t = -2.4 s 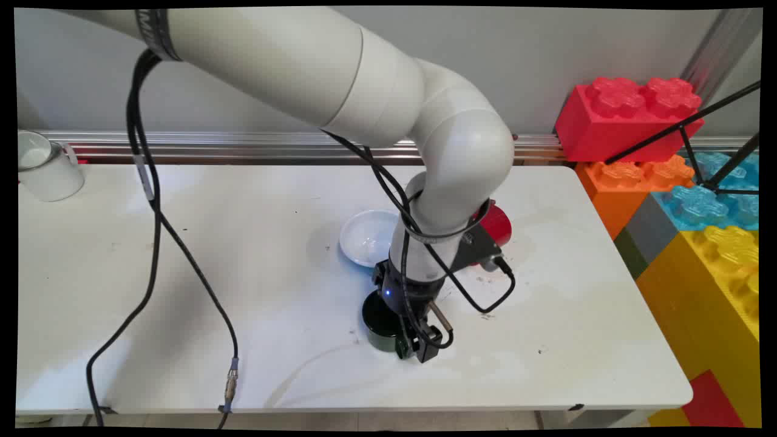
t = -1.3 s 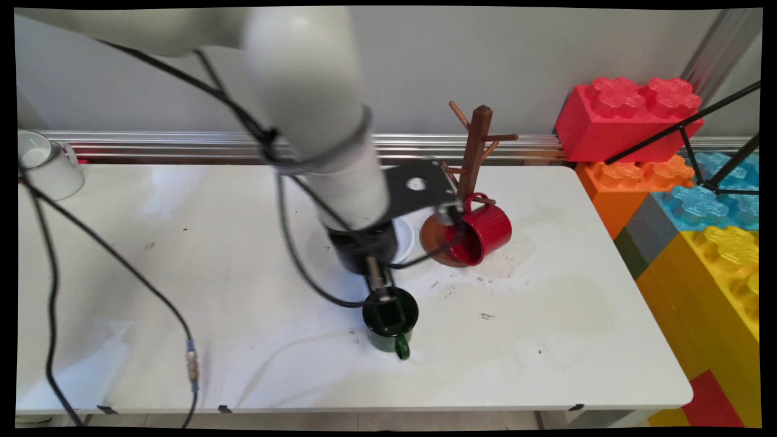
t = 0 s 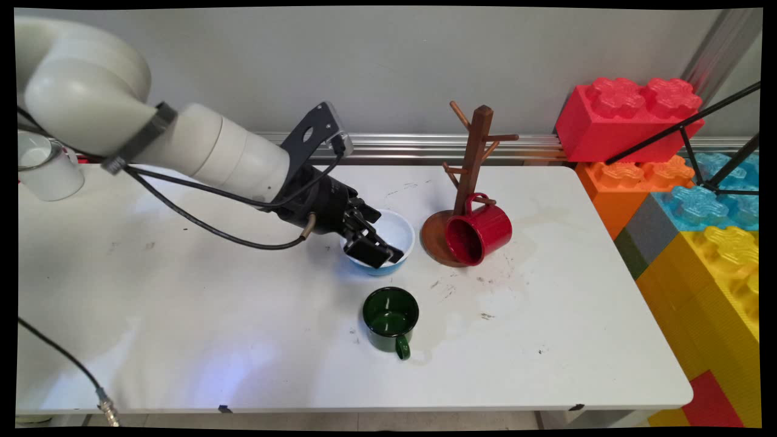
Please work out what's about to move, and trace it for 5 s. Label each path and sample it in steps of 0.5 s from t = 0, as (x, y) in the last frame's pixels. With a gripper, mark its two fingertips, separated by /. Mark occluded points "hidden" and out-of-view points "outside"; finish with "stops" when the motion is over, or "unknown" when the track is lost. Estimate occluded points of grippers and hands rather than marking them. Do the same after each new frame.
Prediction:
robot gripper: (399, 259)/(384, 231) (424, 250)/(408, 227) (442, 242)/(425, 222) (452, 243)/(435, 223) (463, 244)/(445, 224) (473, 246)/(455, 225) (482, 249)/(464, 228) (493, 250)/(474, 228) (505, 248)/(487, 228) (516, 246)/(496, 226) (518, 244)/(501, 228)

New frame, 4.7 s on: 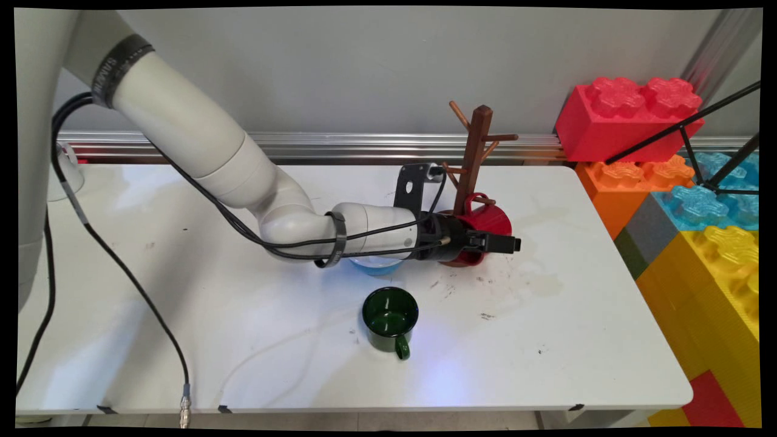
red mug: (481, 232) (481, 232) (479, 232) (477, 231) (472, 230) (480, 232) (492, 235) (504, 238) (510, 242) (516, 246) (518, 240)
robot gripper: (520, 245)/(499, 226) (517, 243)/(504, 229) (507, 242)/(499, 234) (499, 241)/(494, 236) (494, 241)/(489, 236) (502, 242)/(497, 237) (514, 244)/(509, 239) (526, 247)/(521, 242) (533, 252)/(528, 247) (540, 258)/(535, 253) (543, 252)/(538, 247)

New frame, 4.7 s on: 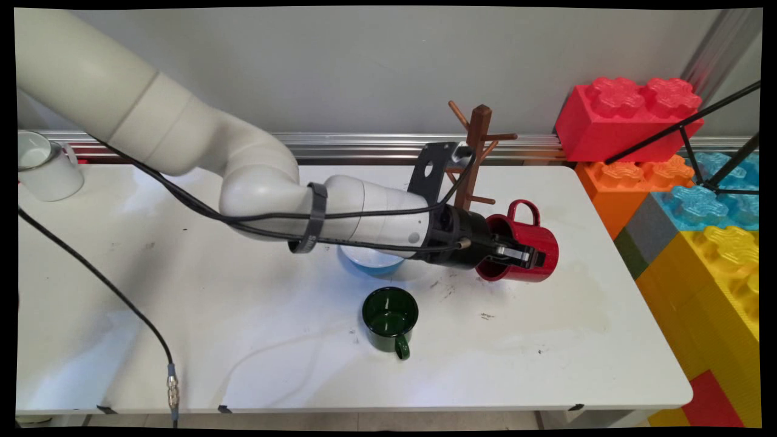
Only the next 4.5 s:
red mug: (518, 248) (518, 236) (516, 230) (506, 237) (496, 248) (485, 266) (479, 285) (477, 295) (477, 301) (477, 303)
robot gripper: (543, 260)/(538, 255) (543, 248)/(539, 243) (542, 241)/(537, 236) (535, 250)/(530, 246) (530, 265)/(525, 260) (520, 290)/(515, 285) (512, 312)/(507, 307) (505, 322)/(500, 317) (501, 327)/(496, 323) (499, 330)/(494, 325)

